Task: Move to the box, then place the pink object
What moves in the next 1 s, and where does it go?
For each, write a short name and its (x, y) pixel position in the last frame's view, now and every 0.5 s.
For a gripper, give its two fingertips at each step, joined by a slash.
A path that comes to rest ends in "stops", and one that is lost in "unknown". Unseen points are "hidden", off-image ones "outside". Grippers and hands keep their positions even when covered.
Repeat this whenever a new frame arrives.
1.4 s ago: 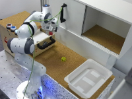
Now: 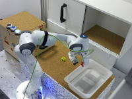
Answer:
small pink block: (83, 64) (87, 74) (88, 77)
gripper: (85, 63)/(84, 61) (89, 73)/(89, 71) (88, 77)/(90, 74)

